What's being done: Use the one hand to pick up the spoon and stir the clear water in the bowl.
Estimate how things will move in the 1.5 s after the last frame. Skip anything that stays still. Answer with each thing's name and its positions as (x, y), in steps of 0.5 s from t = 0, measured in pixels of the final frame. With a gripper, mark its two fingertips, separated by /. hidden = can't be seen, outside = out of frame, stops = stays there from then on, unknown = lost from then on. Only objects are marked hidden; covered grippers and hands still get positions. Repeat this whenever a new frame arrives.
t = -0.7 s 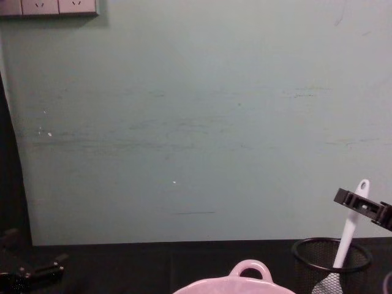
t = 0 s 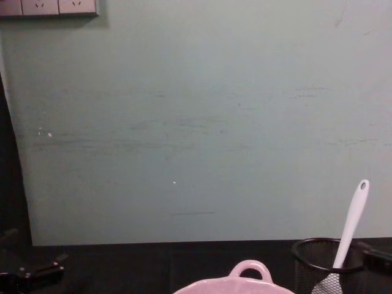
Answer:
white plastic spoon: (342, 249) (334, 246) (325, 245) (325, 245)
robot's right gripper: (361, 250)/outside outside outside outside

